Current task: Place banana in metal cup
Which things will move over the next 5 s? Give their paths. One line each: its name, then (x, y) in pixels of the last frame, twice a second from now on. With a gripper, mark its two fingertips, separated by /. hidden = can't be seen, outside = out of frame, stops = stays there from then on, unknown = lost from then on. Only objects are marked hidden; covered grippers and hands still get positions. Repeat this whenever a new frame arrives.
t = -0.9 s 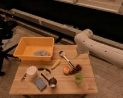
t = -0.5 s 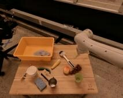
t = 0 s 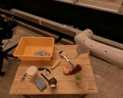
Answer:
robot's right gripper: (86, 54)/(74, 58) (86, 54)/(74, 58) (86, 54)/(74, 58) (86, 54)/(74, 58) (76, 56)/(64, 60) (66, 59)/(55, 65) (62, 62)/(51, 68) (60, 61)/(49, 67) (59, 62)/(50, 66) (57, 63)/(53, 65) (57, 63)/(56, 64)

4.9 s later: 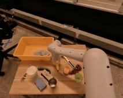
yellow banana: (57, 65) (60, 64) (61, 70) (62, 75) (61, 81) (60, 85) (57, 85) (54, 84) (54, 83) (53, 83) (53, 84)
robot's right gripper: (57, 63)/(56, 64) (59, 62)/(58, 62) (60, 65)/(59, 66) (60, 72)/(59, 73) (58, 77)/(58, 78) (57, 81)/(56, 82) (54, 82)/(53, 83) (51, 81)/(51, 82) (52, 76)/(49, 85) (53, 73)/(47, 87) (54, 72)/(48, 86)

